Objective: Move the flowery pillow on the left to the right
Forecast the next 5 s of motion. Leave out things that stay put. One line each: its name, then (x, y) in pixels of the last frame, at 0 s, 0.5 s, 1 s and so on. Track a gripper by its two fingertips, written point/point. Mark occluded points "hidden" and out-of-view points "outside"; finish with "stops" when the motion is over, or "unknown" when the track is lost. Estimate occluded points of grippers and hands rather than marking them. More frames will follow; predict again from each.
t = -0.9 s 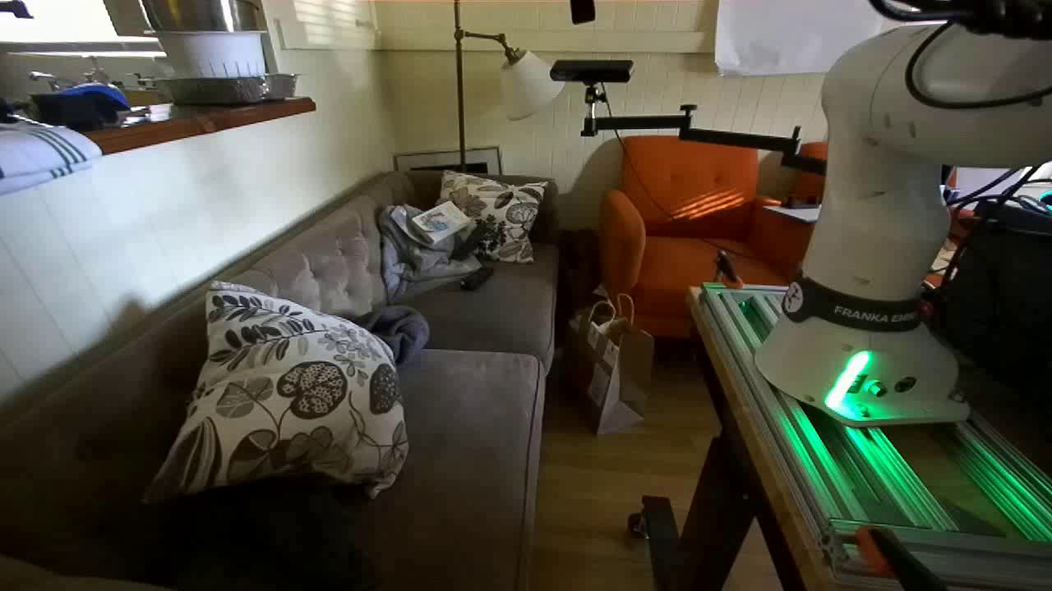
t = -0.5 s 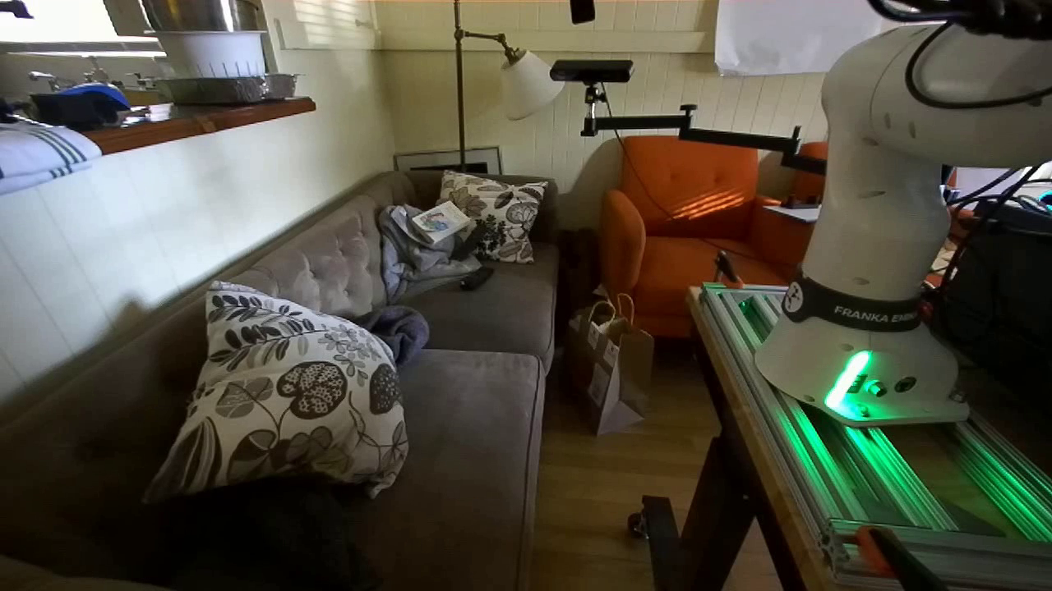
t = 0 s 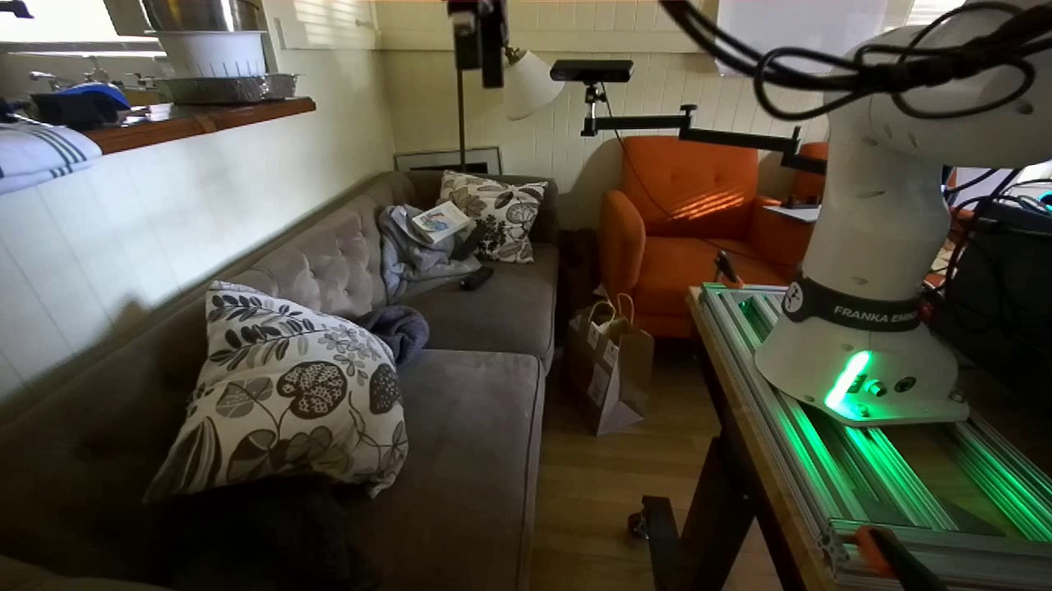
white floral pillow: (286, 397) (286, 397) (286, 397) (286, 397) (286, 397) (286, 397) (286, 397) (288, 399) (290, 396) (298, 383) (338, 317)
gripper: (491, 88)/(467, 73) (386, 193)/(346, 203) (322, 251)/(279, 270) (312, 274)/(271, 295) (310, 276)/(268, 296) (312, 304)/(273, 326) (314, 319)/(275, 342) (310, 337)/(289, 349) (305, 345)/(304, 346) (313, 312)/(312, 313) (334, 223)/(333, 223)

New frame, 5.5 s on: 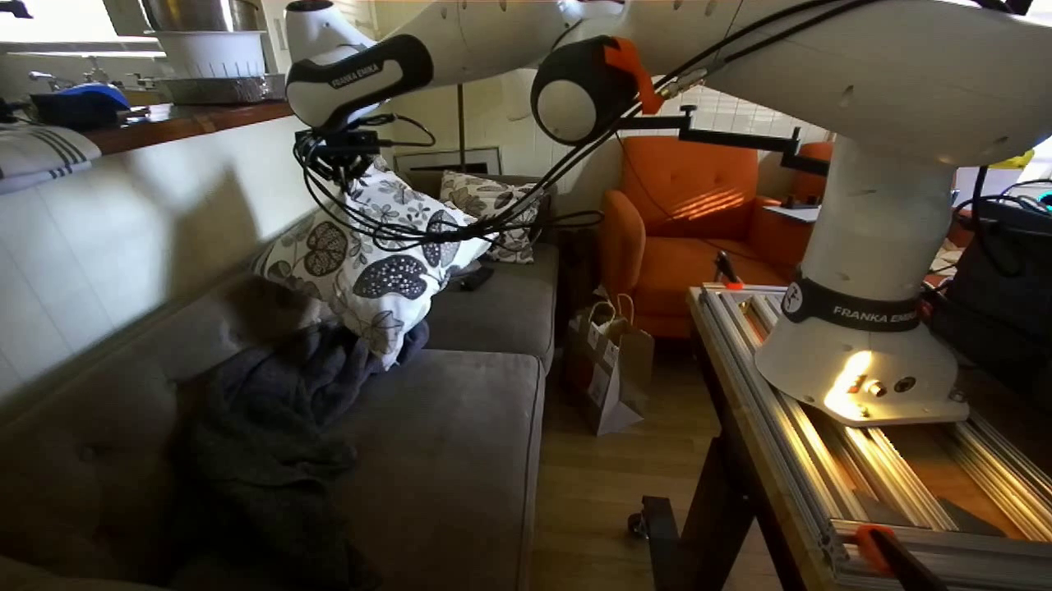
white floral pillow: (375, 256) (350, 293) (413, 267) (368, 273) (418, 274) (400, 263) (382, 252) (368, 250) (367, 285) (367, 294) (367, 294)
gripper: (348, 191)/(346, 191) (373, 219)/(371, 220) (403, 203)/(402, 203) (397, 202)/(396, 202) (401, 210)/(399, 210) (390, 223)/(389, 223) (382, 192)/(381, 192) (367, 163)/(362, 161) (384, 156)/(360, 151) (404, 177)/(368, 177) (410, 175)/(375, 177)

